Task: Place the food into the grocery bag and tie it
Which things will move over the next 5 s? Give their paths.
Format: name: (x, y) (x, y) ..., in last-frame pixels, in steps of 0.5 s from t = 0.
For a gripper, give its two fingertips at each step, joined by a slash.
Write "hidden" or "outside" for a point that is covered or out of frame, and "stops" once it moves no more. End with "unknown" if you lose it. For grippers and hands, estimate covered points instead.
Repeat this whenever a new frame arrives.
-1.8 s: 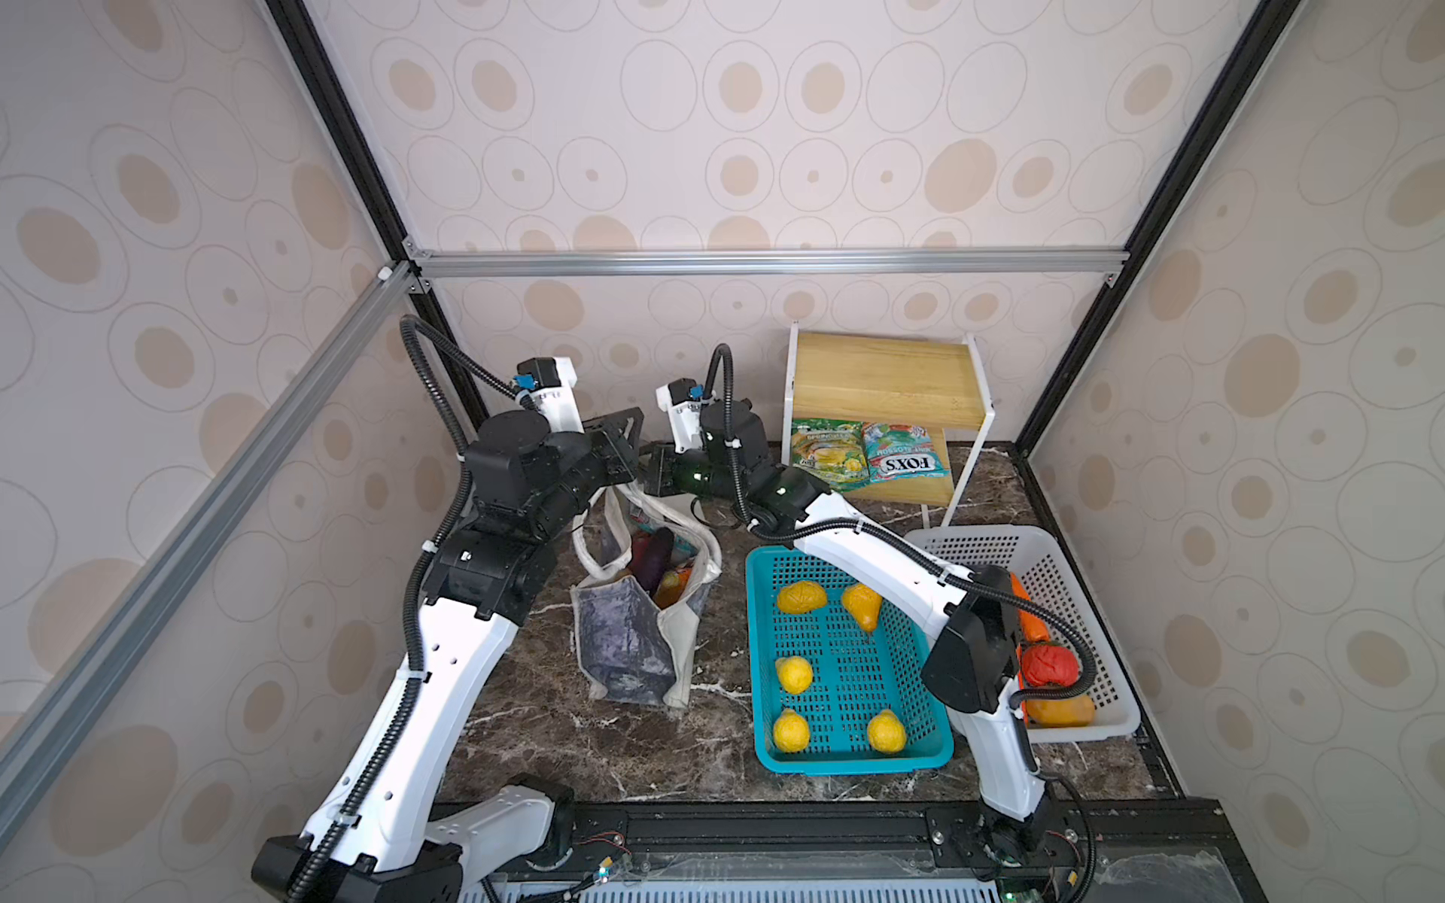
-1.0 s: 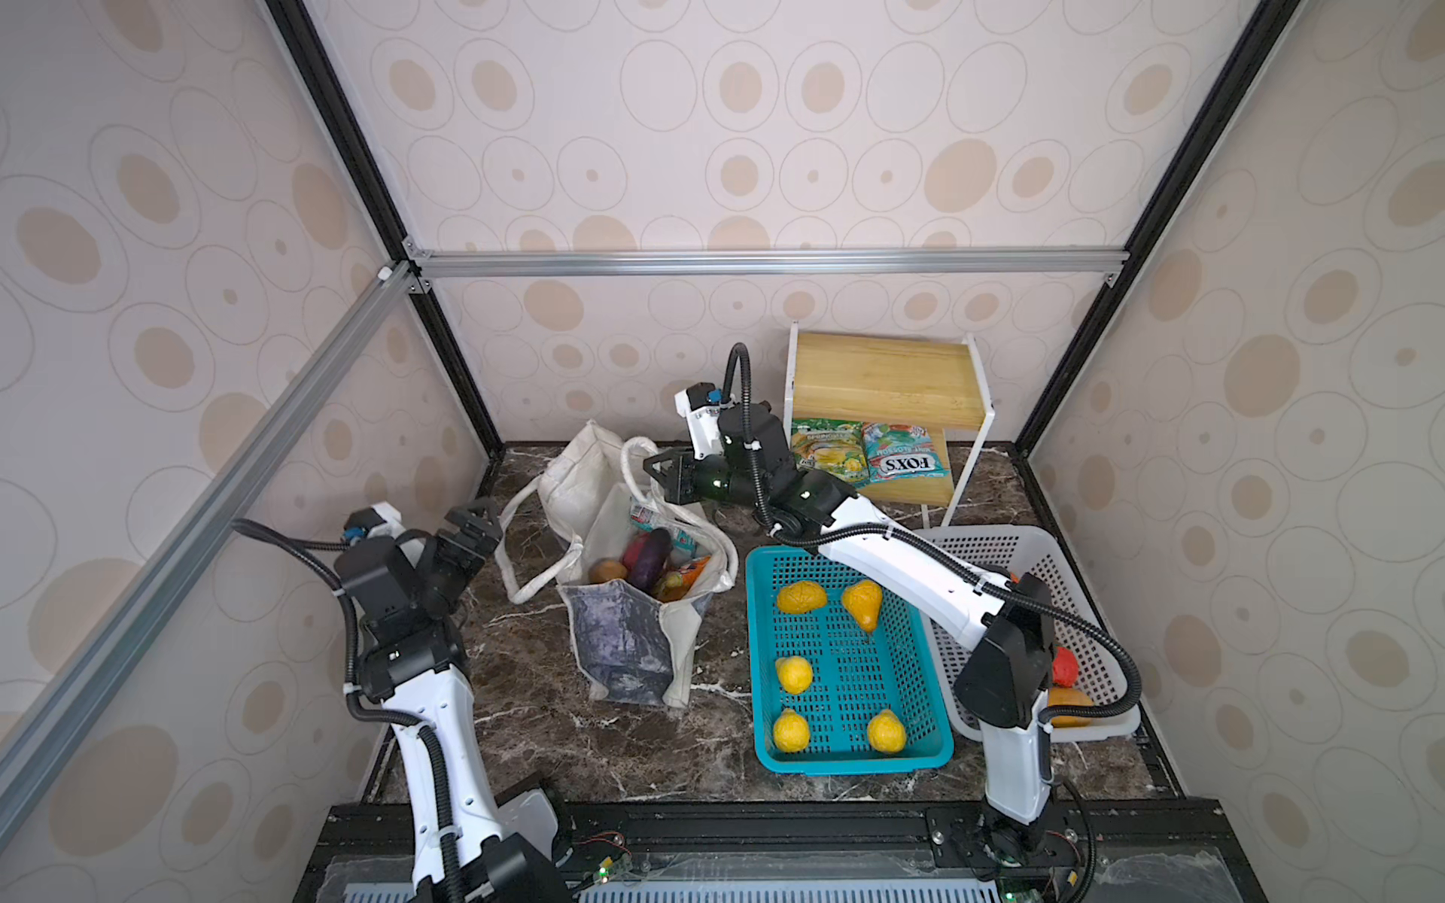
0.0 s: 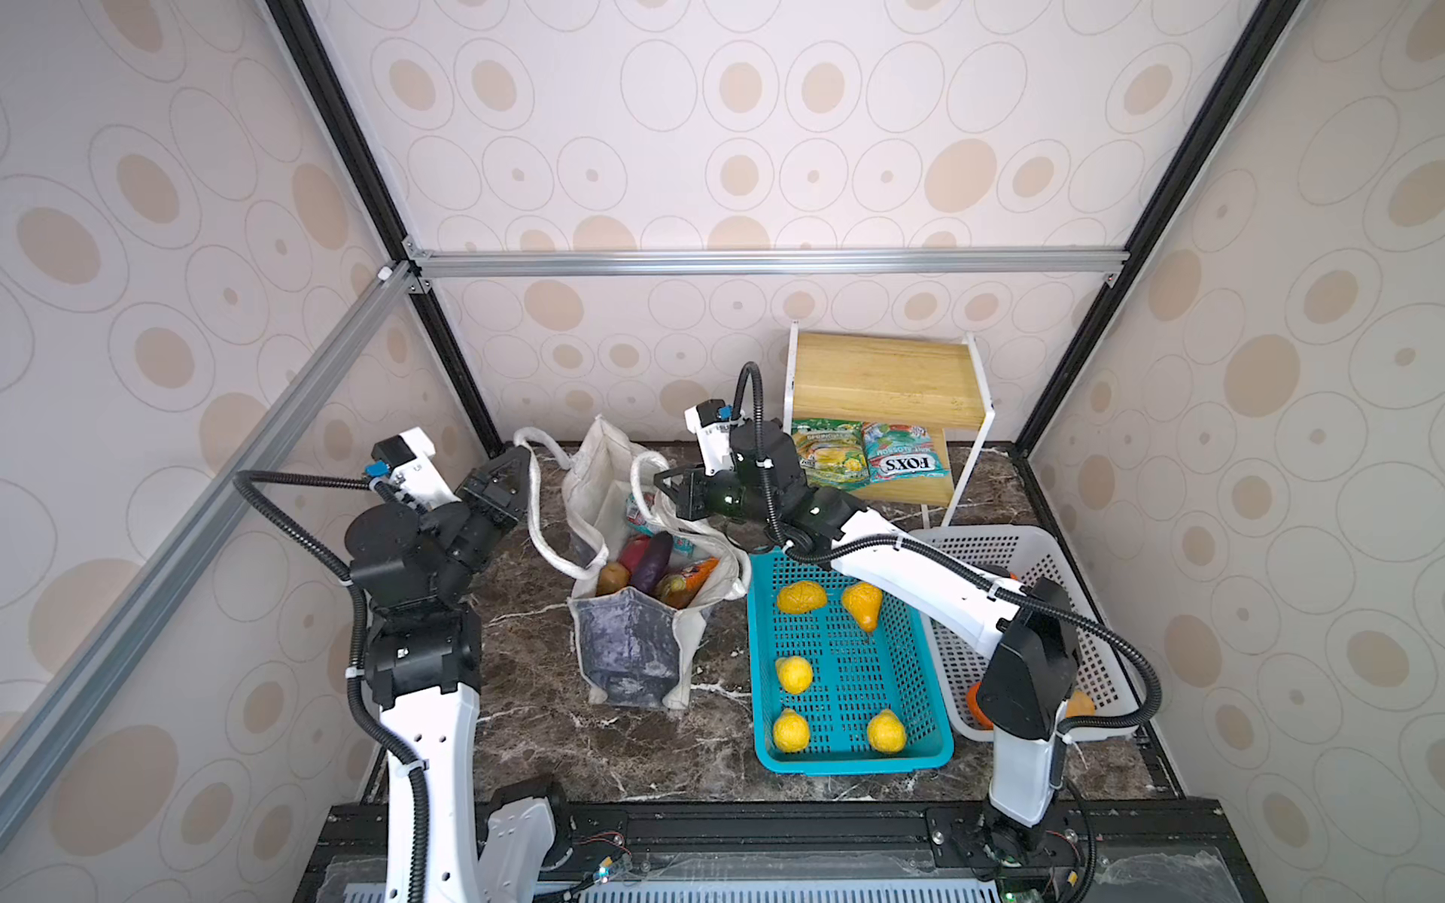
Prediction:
robot's left gripper: (534, 451)/(534, 451) (636, 451)/(636, 451) (654, 434)/(657, 433) (648, 413)/(648, 413) (595, 385)/(619, 376) (455, 519)/(487, 480) (518, 566)/(526, 542) (582, 438)/(583, 438) (659, 429)/(660, 428) (646, 443)/(676, 436) (574, 410)/(605, 402)
robot's right gripper: (656, 479)/(657, 478) (630, 487)/(631, 487) (626, 457)/(628, 457) (613, 452)/(614, 452) (628, 470)/(629, 470) (634, 477)/(635, 477) (638, 482)/(639, 482) (617, 489)/(619, 489) (601, 449)/(602, 449) (596, 437)/(597, 437) (604, 438)/(605, 438)

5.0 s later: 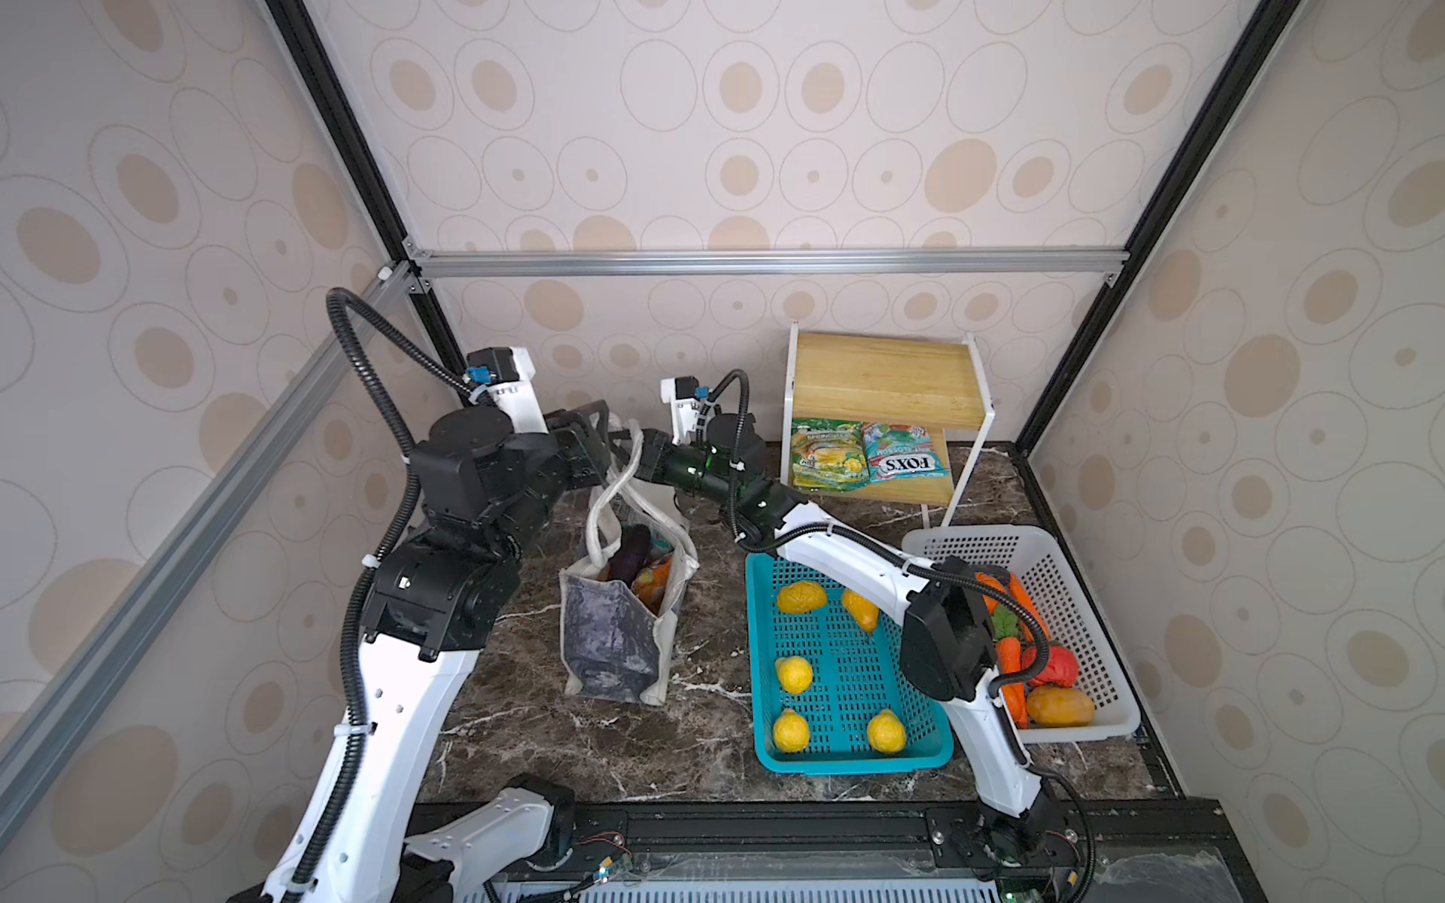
robot's left gripper: (574, 410)/(605, 402) (596, 446)/(620, 442) (608, 439)/(618, 439) (617, 442)/(621, 442) (607, 443)/(610, 443) (607, 445)/(609, 444) (614, 447)/(617, 447) (617, 466)/(619, 465) (610, 466)/(612, 466) (613, 487)/(615, 486) (597, 485)/(599, 484)
robot's right gripper: (604, 438)/(605, 438) (603, 441)/(604, 441) (608, 440)/(609, 441) (610, 445)/(611, 445) (612, 466)/(631, 465) (685, 483)/(700, 478) (664, 467)/(675, 462) (651, 516)/(656, 509) (660, 534)/(663, 523) (616, 548)/(622, 527) (599, 563)/(603, 546)

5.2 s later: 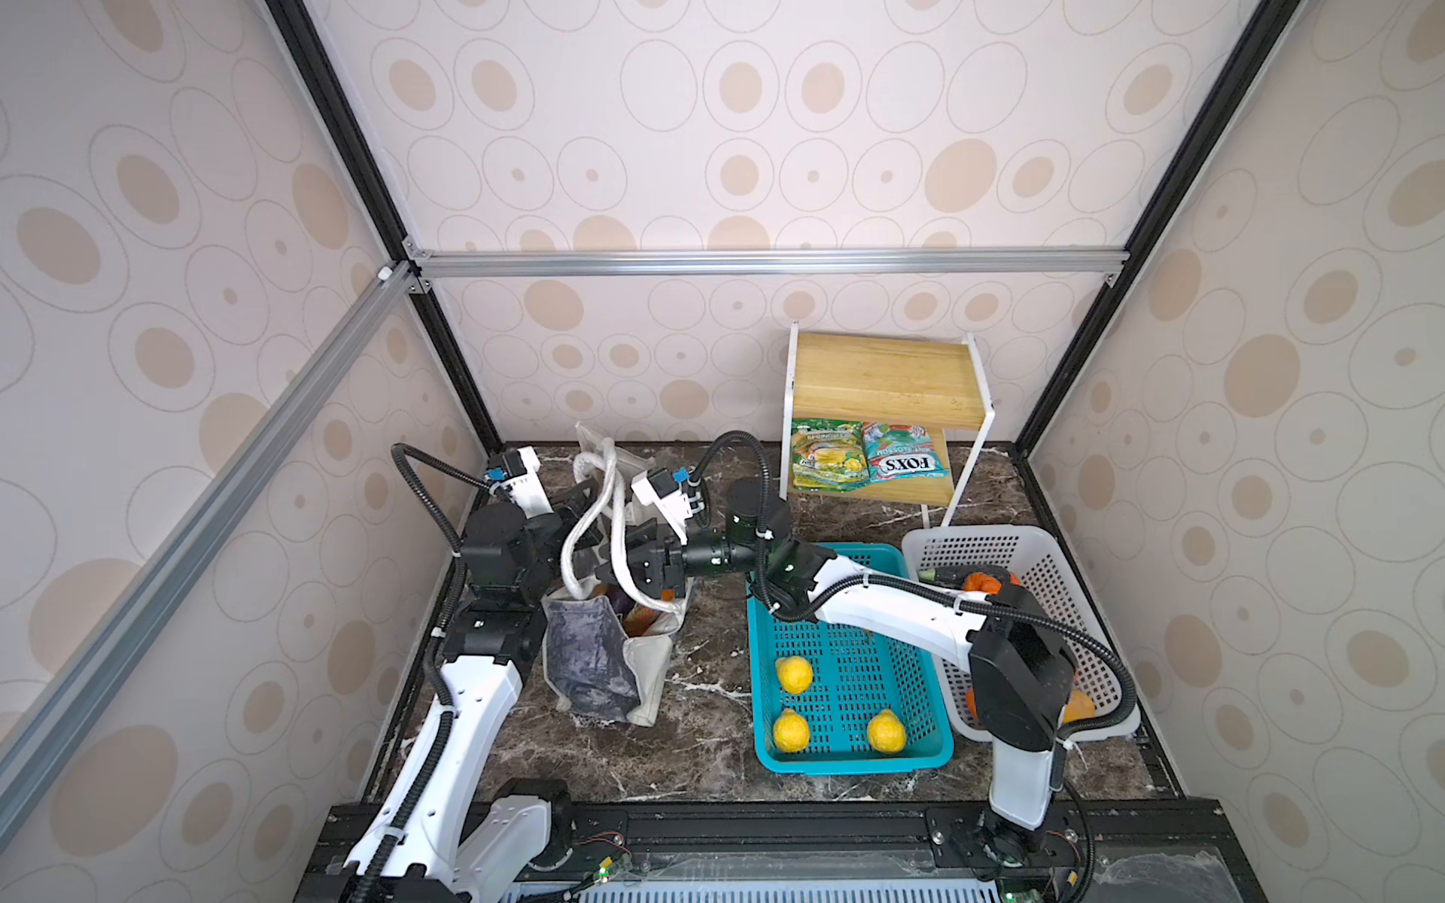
robot's left gripper: (595, 481)/(596, 481) (590, 476)/(591, 475) (584, 471)/(586, 471) (576, 477)/(578, 476) (524, 474)/(526, 473) (480, 493)/(480, 492) (490, 516)/(491, 515) (483, 512)/(484, 511) (478, 531)/(478, 530) (490, 557)/(490, 556) (490, 556)/(490, 555)
robot's right gripper: (596, 573)/(599, 555) (582, 595)/(583, 580) (570, 599)/(571, 577) (580, 586)/(581, 584) (646, 534)/(648, 533) (684, 495)/(687, 495) (706, 506)/(708, 506) (677, 463)/(680, 462) (687, 492)/(689, 492) (717, 502)/(718, 503) (724, 492)/(726, 493)

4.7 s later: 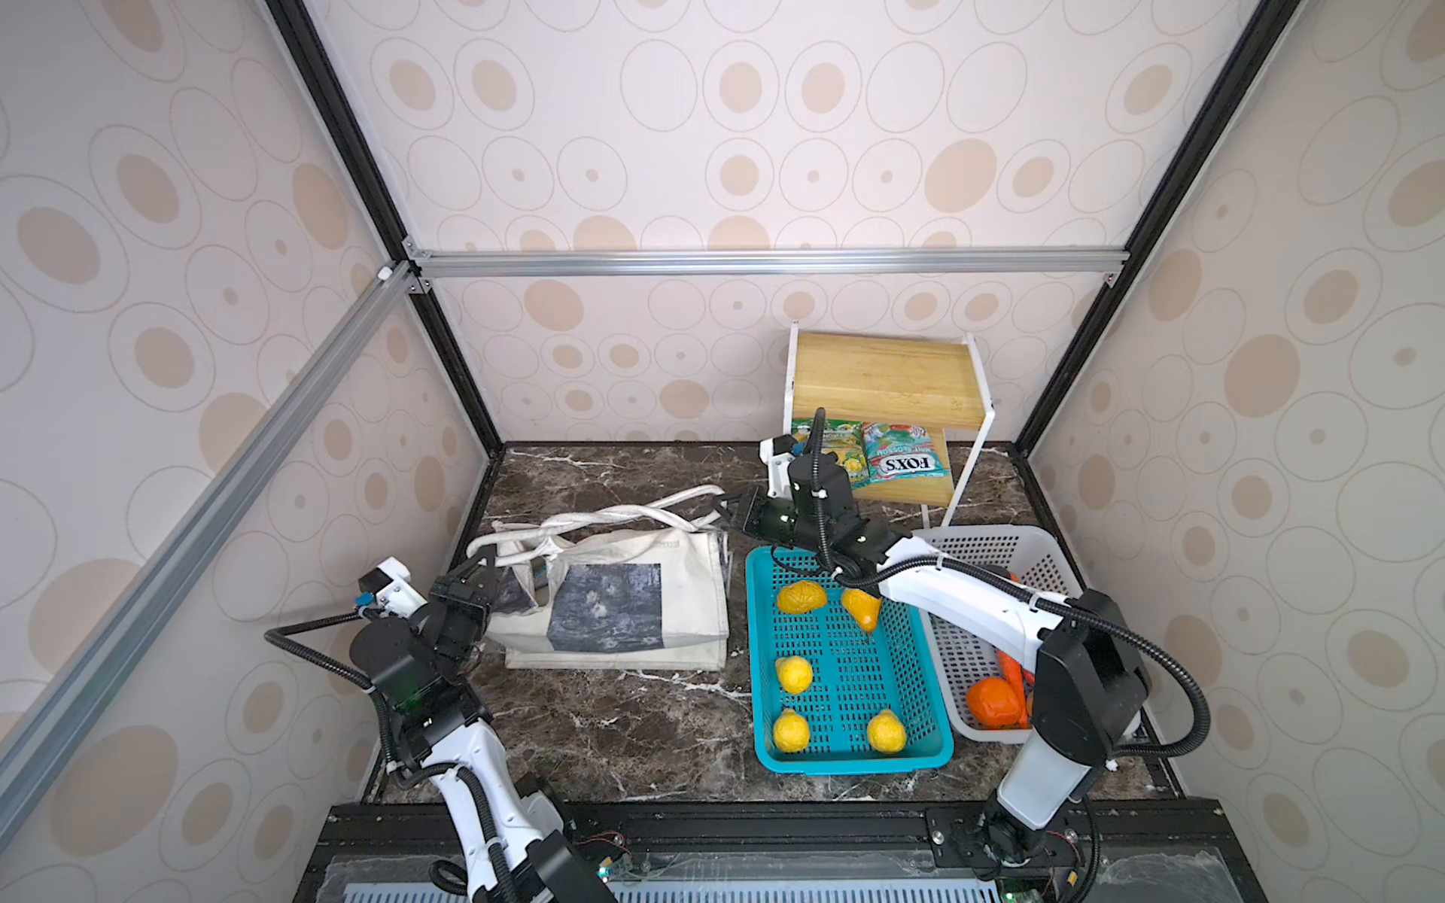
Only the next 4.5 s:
cream canvas grocery bag: (612, 594) (623, 579) (627, 536) (629, 523) stops
robot's left gripper: (486, 557)/(486, 556) (489, 540)/(489, 538) (504, 454)/(505, 453) (524, 474)/(524, 473) (514, 469)/(517, 458) (483, 465)/(499, 433) (466, 494)/(507, 465) (521, 578)/(575, 552) (528, 585)/(584, 568) (541, 573)/(596, 564)
robot's right gripper: (720, 499)/(722, 500) (722, 470)/(724, 470) (727, 431)/(729, 431) (736, 444)/(738, 444) (725, 439)/(743, 438) (719, 431)/(757, 426) (794, 467)/(856, 454) (967, 568)/(1031, 582) (954, 577)/(1012, 588) (933, 557)/(990, 563)

